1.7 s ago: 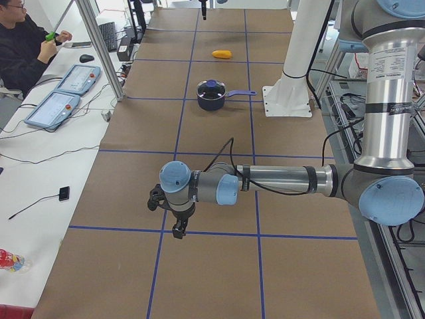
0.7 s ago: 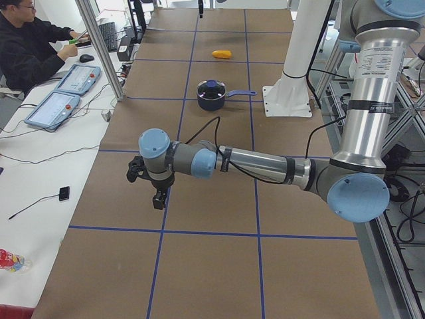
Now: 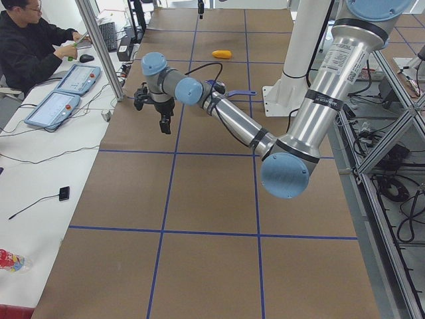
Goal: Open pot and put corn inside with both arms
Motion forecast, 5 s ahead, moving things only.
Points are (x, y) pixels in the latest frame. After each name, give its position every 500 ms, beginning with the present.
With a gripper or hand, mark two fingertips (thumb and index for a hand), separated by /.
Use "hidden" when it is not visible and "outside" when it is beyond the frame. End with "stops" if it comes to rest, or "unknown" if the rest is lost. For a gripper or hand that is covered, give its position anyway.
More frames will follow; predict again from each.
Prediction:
robot's left gripper: (168, 135)/(171, 118) (176, 111)/(177, 95) (185, 97)/(185, 84) (196, 92)/(197, 80) (200, 86)/(201, 75) (200, 87)/(201, 76) (205, 87)/(207, 76) (207, 87)/(209, 76) stops
robot's right gripper: (202, 19)/(201, 14) (206, 32)/(205, 26) (209, 40)/(208, 34) (213, 44)/(211, 38) (219, 48)/(217, 42) (223, 54)/(221, 47) (227, 56)/(225, 50) (227, 57)/(225, 51) (227, 58)/(225, 53) (226, 58)/(225, 55) (221, 55)/(220, 52)

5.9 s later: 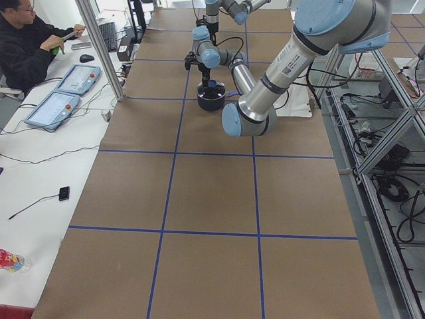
glass lid with blue knob: (211, 88) (211, 89) (210, 90) (210, 91) (210, 91) (209, 90) (207, 89) (200, 89) (194, 88) (191, 90) (189, 91)
yellow corn cob: hidden hidden hidden hidden hidden hidden hidden hidden (207, 64) (209, 73) (210, 82)
human hand on the left: (60, 39)/(64, 44) (68, 41)/(72, 45) (75, 44)/(79, 46) (75, 44)/(79, 46) (74, 48)/(78, 49) (73, 52)/(77, 53) (72, 53)/(76, 54) (69, 51)/(74, 52) (67, 49)/(72, 50) (68, 51)/(73, 51) (70, 53)/(74, 53)
human hand on the right: (78, 31)/(84, 30) (79, 34)/(85, 33) (81, 37)/(87, 37) (82, 38)/(88, 38) stops
robot's left gripper: (207, 90)/(208, 80) (208, 90)/(209, 82) (209, 91)/(210, 83) (208, 91)/(210, 82) (208, 92)/(210, 82) (209, 91)/(210, 83) (206, 88)/(207, 80) (199, 87)/(201, 79) (192, 87)/(195, 79) (188, 90)/(191, 81) (186, 90)/(189, 81)
robot's right gripper: (214, 52)/(213, 49) (213, 52)/(212, 49) (213, 52)/(213, 49) (213, 53)/(213, 49) (213, 53)/(213, 50) (213, 53)/(213, 50) (212, 55)/(212, 51) (213, 60)/(212, 57) (215, 68)/(213, 65) (216, 77)/(214, 74) (215, 85)/(213, 82)

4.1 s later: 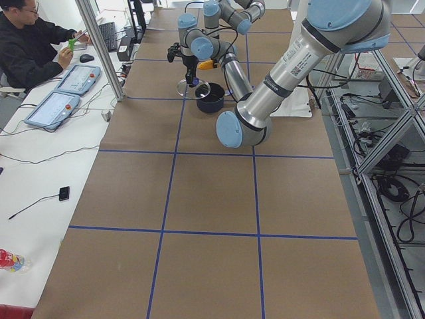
glass lid with blue knob: (193, 88) (190, 90) (189, 91) (189, 91) (189, 91) (190, 92) (189, 104) (186, 122) (185, 139) (189, 151) (193, 162)
yellow corn cob: (207, 64) (209, 74) (210, 83) (210, 91) (211, 95) (212, 98) hidden hidden hidden hidden (212, 99)
robot's left gripper: (191, 87)/(194, 79) (188, 90)/(190, 81) (186, 90)/(189, 81) (186, 90)/(189, 81) (186, 90)/(189, 81) (187, 90)/(190, 81) (186, 100)/(188, 91) (178, 119)/(183, 109) (182, 140)/(187, 130) (188, 157)/(193, 146) (191, 163)/(196, 153)
robot's right gripper: (215, 69)/(213, 66) (216, 79)/(214, 76) (215, 85)/(213, 82) (215, 87)/(212, 83) (214, 84)/(209, 77) (208, 71)/(203, 65) (202, 63)/(197, 56) (197, 50)/(192, 44) (194, 42)/(191, 36) stops

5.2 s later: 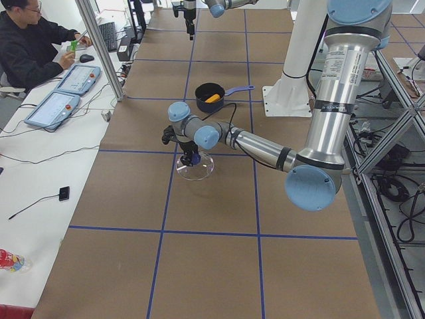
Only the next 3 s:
robot's left gripper: (191, 165)/(196, 155) (191, 169)/(196, 158) (191, 170)/(196, 159) (189, 170)/(195, 158) (188, 169)/(195, 155) (182, 165)/(189, 149) (166, 176)/(175, 159)
robot's right gripper: (192, 41)/(189, 34) (191, 42)/(189, 35) (191, 43)/(189, 36) (191, 43)/(189, 36) (191, 43)/(189, 36) (191, 39)/(189, 32) (191, 27)/(190, 20)

